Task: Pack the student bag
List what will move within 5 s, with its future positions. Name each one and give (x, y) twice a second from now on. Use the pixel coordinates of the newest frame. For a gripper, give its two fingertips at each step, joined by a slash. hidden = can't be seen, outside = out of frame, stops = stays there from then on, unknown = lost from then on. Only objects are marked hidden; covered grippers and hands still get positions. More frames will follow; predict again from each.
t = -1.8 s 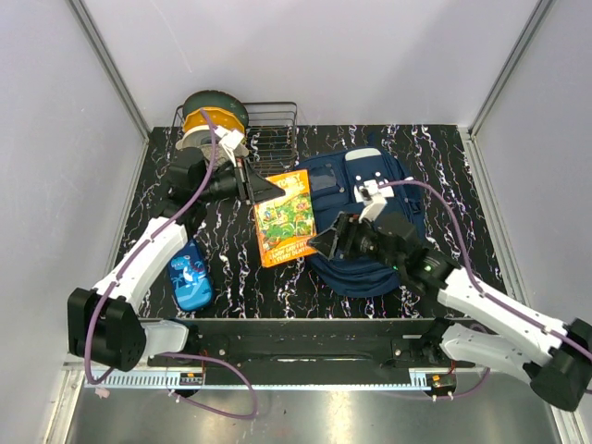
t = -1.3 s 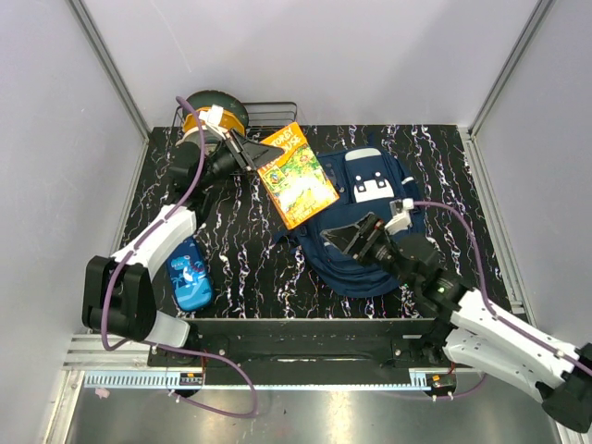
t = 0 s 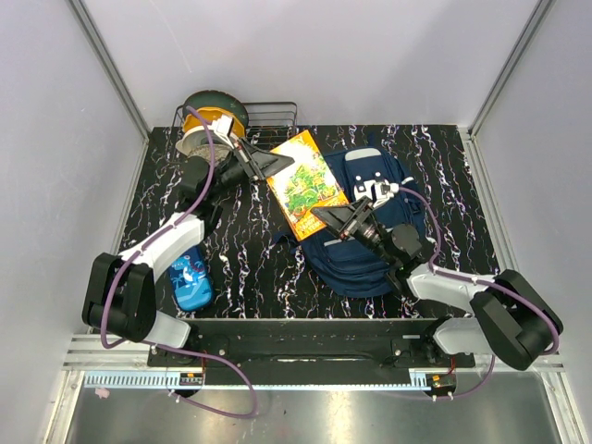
orange paperback book: (306, 184) (344, 200) (450, 227) (498, 244) (509, 247) (501, 245) (492, 246) (490, 246) (489, 246) (492, 248) (459, 243)
robot's left gripper: (293, 158)/(293, 157) (280, 162)/(293, 160) (338, 206)/(356, 229) (373, 248)/(385, 272) (385, 276)/(395, 293) (380, 270)/(391, 286) (376, 261)/(386, 276) (374, 260)/(385, 276) (376, 267)/(377, 269) (376, 260)/(376, 260) (367, 181)/(367, 181)
robot's right gripper: (313, 209)/(312, 211) (346, 214)/(347, 217) (437, 243)/(440, 248) (494, 263)/(495, 268) (489, 260)/(491, 265) (485, 259)/(487, 264) (475, 259)/(478, 264) (474, 259)/(476, 264) (474, 260)/(476, 265) (475, 261)/(477, 266) (472, 264)/(473, 269)

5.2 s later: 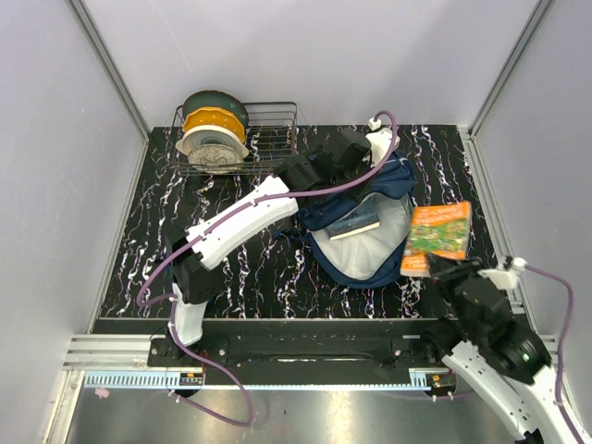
orange paperback book: (437, 239) (375, 228) (348, 213) (336, 201) (336, 205) (336, 209) (336, 213) (336, 213) hidden hidden hidden
navy blue backpack: (354, 215) (353, 216) (349, 220) (348, 222) stops
robot's left gripper: (366, 185)/(366, 185) (363, 185)/(363, 185) (353, 187)/(353, 187) (349, 185)/(349, 185) (346, 181)/(346, 181) (346, 181)/(346, 181) (345, 179)/(345, 179) (350, 188)/(350, 188) (317, 198)/(341, 216) (272, 205)/(302, 215) (270, 243)/(294, 256)
robot's right gripper: (429, 255)/(431, 259) (369, 239)/(372, 243) (345, 221)/(347, 225) (334, 207)/(338, 218) (342, 207)/(351, 227) (330, 200)/(340, 221) (351, 220)/(361, 238) (420, 233)/(426, 249) (408, 221)/(425, 237) (375, 222)/(394, 235) (344, 233)/(364, 244)

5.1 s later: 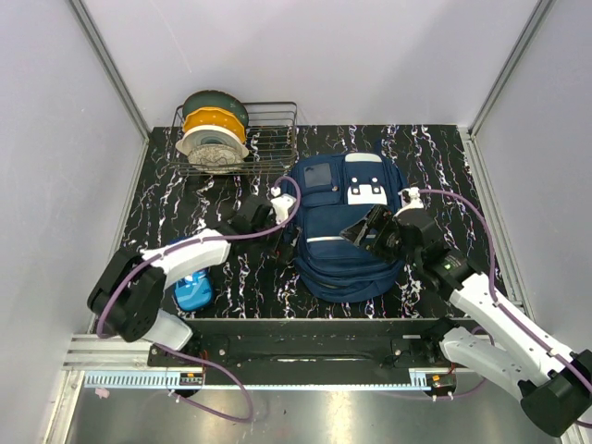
robot's left gripper: (274, 240)/(296, 254) (283, 239)/(298, 252) (295, 247)/(299, 252) (306, 259)/(312, 266) (312, 266)/(321, 278) (313, 263)/(322, 273) (319, 269)/(325, 276) (324, 272)/(324, 272) (325, 274)/(325, 274) (334, 285)/(334, 285) (328, 267)/(340, 281)
robot's right gripper: (343, 233)/(363, 244) (343, 234)/(363, 244) (342, 233)/(362, 245) (341, 233)/(364, 245) (347, 231)/(373, 243) (348, 231)/(373, 242) (347, 231)/(372, 242) (348, 231)/(372, 243) (347, 233)/(371, 246) (347, 228)/(370, 242) (357, 226)/(381, 242)

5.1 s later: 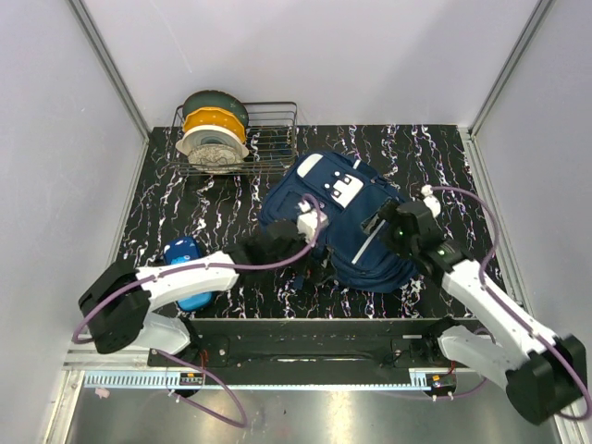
robot's left gripper: (313, 252)/(334, 270) (272, 248)/(299, 250) (258, 268)/(282, 259) (279, 272)/(304, 266) (290, 260)/(315, 254) (295, 259)/(314, 254) (298, 256)/(308, 253) (298, 256)/(308, 253) (299, 256)/(308, 253) (297, 249)/(297, 249) (280, 235)/(280, 235)
robot's right gripper: (365, 225)/(388, 240) (364, 258)/(386, 265) (354, 271)/(377, 273) (331, 311)/(357, 308) (333, 285)/(351, 289) (329, 285)/(341, 288) (331, 277)/(342, 279) (335, 281)/(336, 281) (334, 282)/(336, 282) (337, 278)/(337, 278) (347, 289)/(347, 289)

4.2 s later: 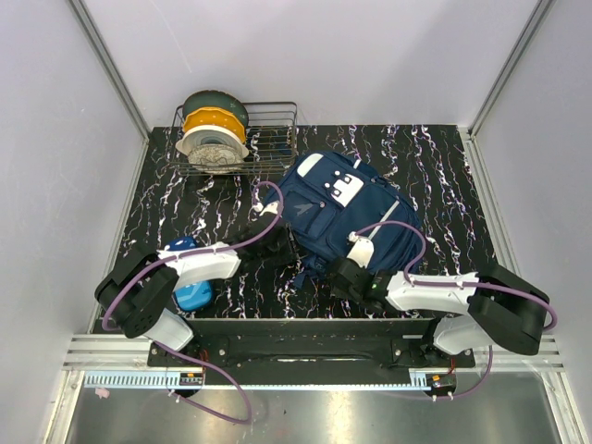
navy blue backpack: (343, 220) (339, 218) (335, 216) (334, 216) (334, 216) (334, 216) (333, 216) (319, 220) (316, 221) (316, 223) (316, 226)
robot's left gripper: (300, 255)/(305, 254) (288, 242)/(288, 242) (270, 233)/(283, 228) (267, 249)/(287, 242) (300, 273)/(319, 267) (309, 270)/(320, 265) (311, 266)/(311, 266) (273, 249)/(273, 249) (270, 252)/(272, 251) (262, 262)/(283, 256) (278, 288)/(300, 279)
robot's right gripper: (335, 282)/(335, 282) (339, 282)/(339, 282) (350, 291)/(350, 291) (345, 289)/(345, 289) (345, 287)/(345, 287) (344, 288)/(344, 288) (345, 287)/(345, 287) (342, 284)/(342, 284) (355, 277)/(355, 277) (353, 278)/(353, 278) (336, 290)/(336, 290)

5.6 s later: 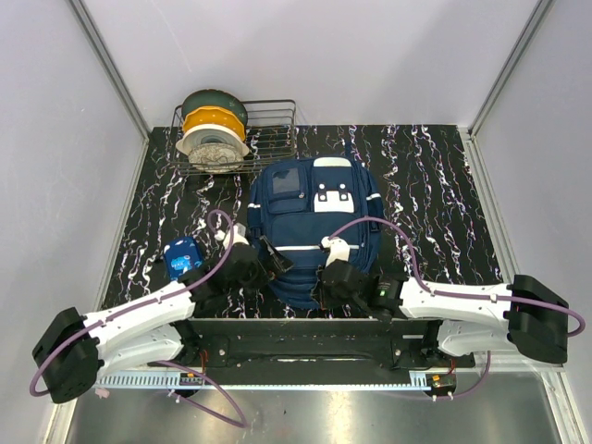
navy blue backpack: (314, 229) (314, 229) (314, 229) (308, 229) (302, 229) (301, 228) (298, 227) (295, 231) stops
robot's left gripper: (271, 277)/(291, 264) (274, 287)/(289, 278) (283, 281)/(283, 281) (256, 268)/(256, 268) (247, 268)/(247, 268) (249, 267)/(249, 267) (246, 267)/(246, 267) (240, 270)/(240, 270) (236, 268)/(257, 256) (251, 276)/(272, 266) (257, 278)/(278, 268)
robot's right gripper: (314, 294)/(314, 294) (314, 292)/(314, 292) (317, 290)/(317, 290) (328, 284)/(328, 284) (358, 273)/(358, 273) (365, 258)/(365, 258) (369, 243)/(369, 243) (390, 221)/(390, 221) (367, 251)/(376, 255) (355, 266)/(362, 273) (349, 259)/(350, 263)

